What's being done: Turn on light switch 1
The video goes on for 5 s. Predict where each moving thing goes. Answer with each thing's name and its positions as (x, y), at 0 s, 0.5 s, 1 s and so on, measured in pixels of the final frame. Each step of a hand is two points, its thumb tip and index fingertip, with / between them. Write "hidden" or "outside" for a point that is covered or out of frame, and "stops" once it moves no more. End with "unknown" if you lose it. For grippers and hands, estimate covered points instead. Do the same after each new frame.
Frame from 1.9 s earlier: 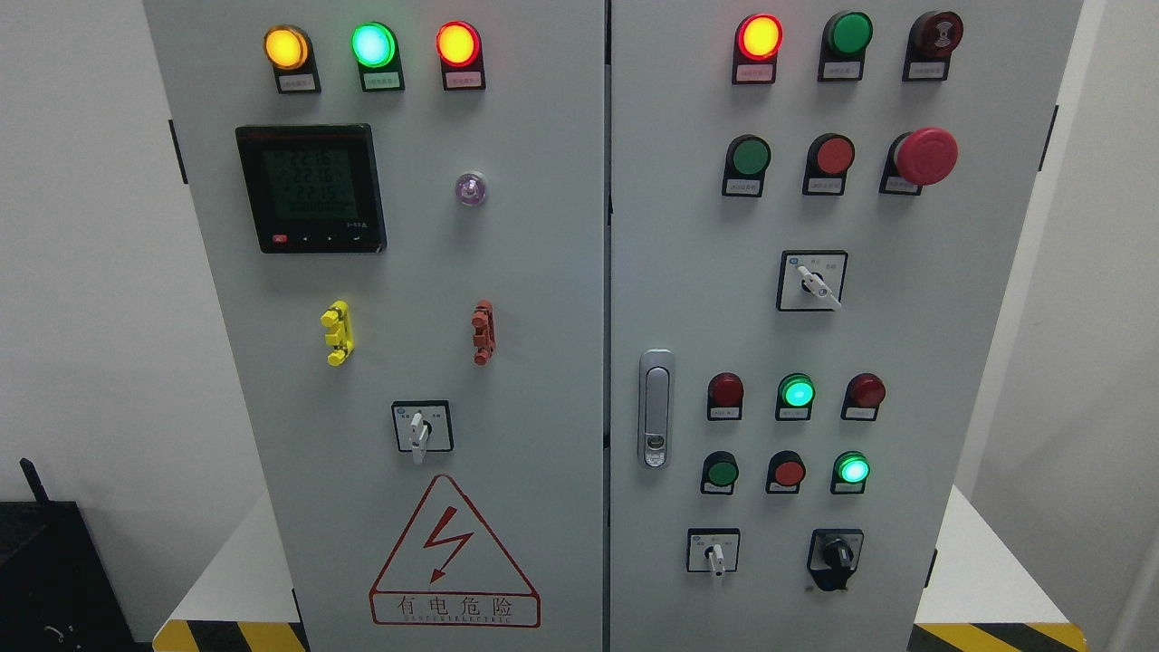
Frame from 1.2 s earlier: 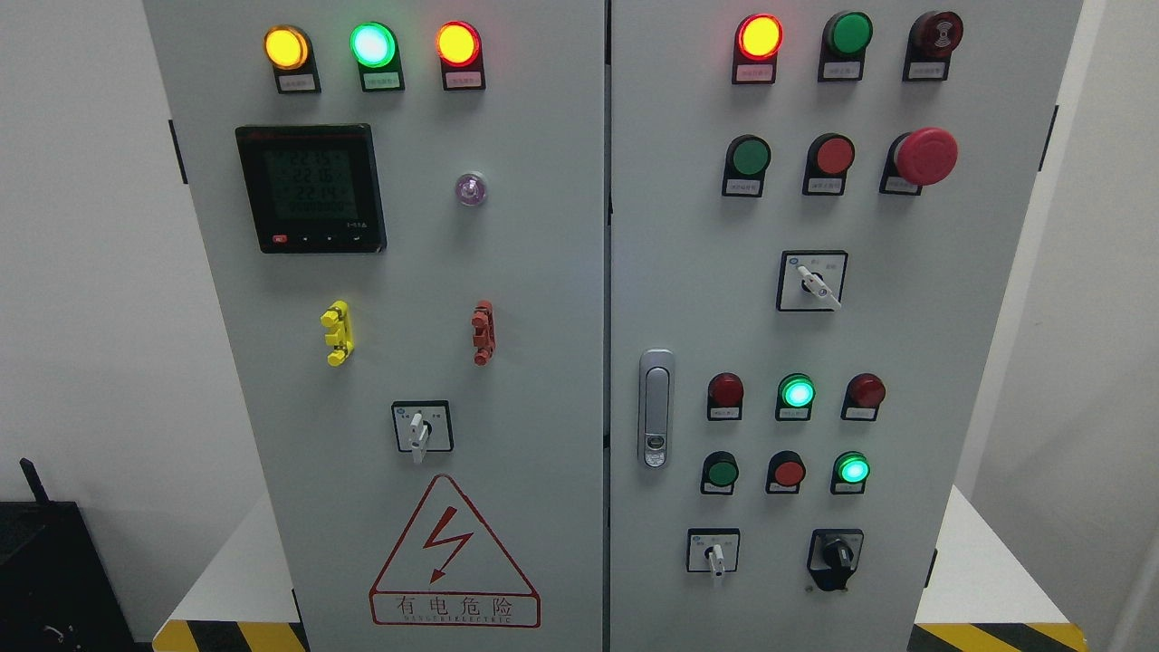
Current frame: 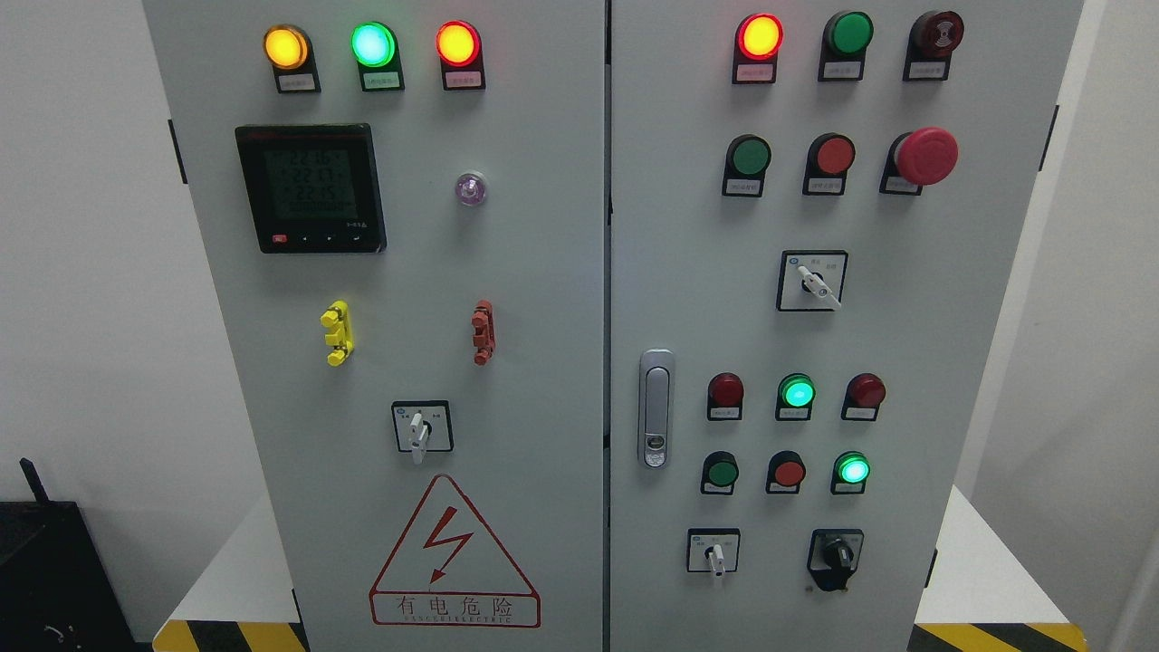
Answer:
grey five-fingered robot hand: outside outside outside outside outside (379, 603)/(365, 595) (409, 547)/(389, 545) (427, 514)/(401, 513) (425, 500)/(399, 501) (423, 485)/(396, 488) (418, 465)/(390, 475)

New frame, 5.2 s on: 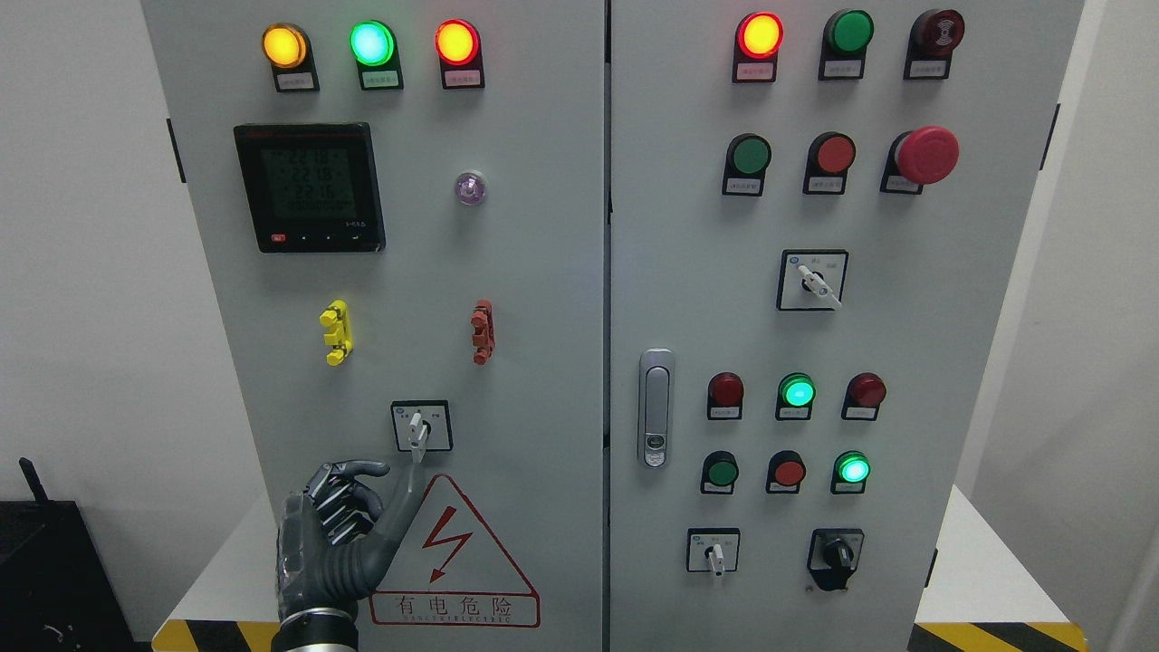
grey five-fingered robot hand: (417, 456)/(388, 469) (420, 447)/(392, 462) (425, 443)/(399, 457) (430, 441)/(403, 452) (431, 439)/(405, 451) (432, 438)/(405, 451) (436, 437)/(407, 450) stops

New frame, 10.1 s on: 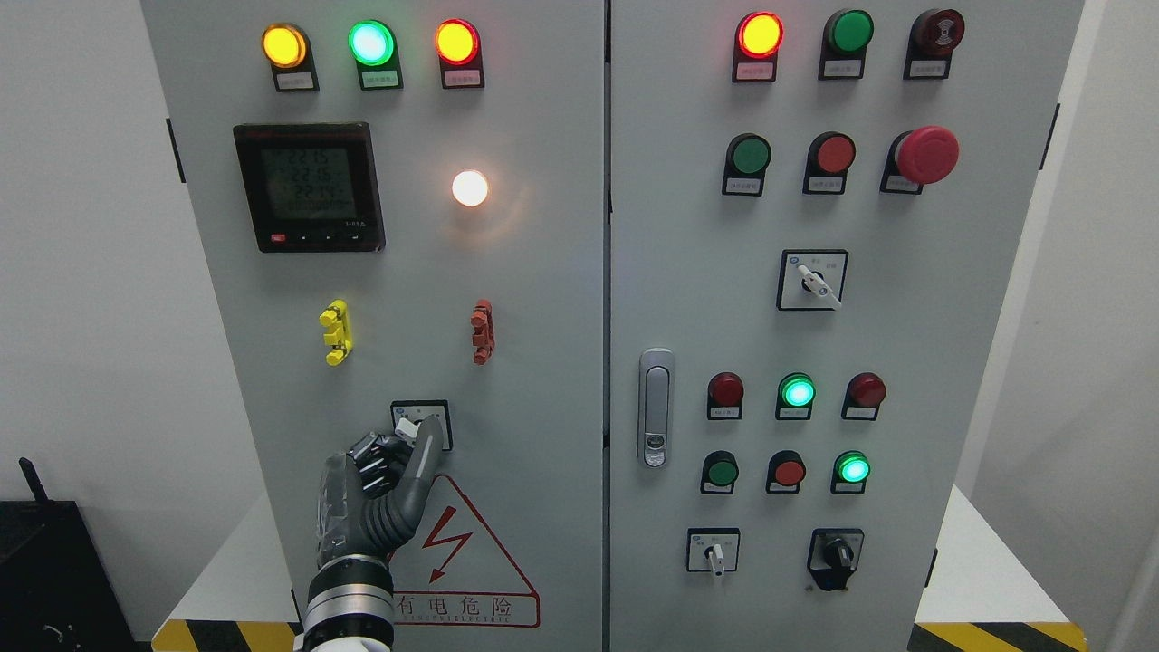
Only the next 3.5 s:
robot's left hand: (427, 454) (427, 461) (421, 477) (400, 520) outside outside outside outside

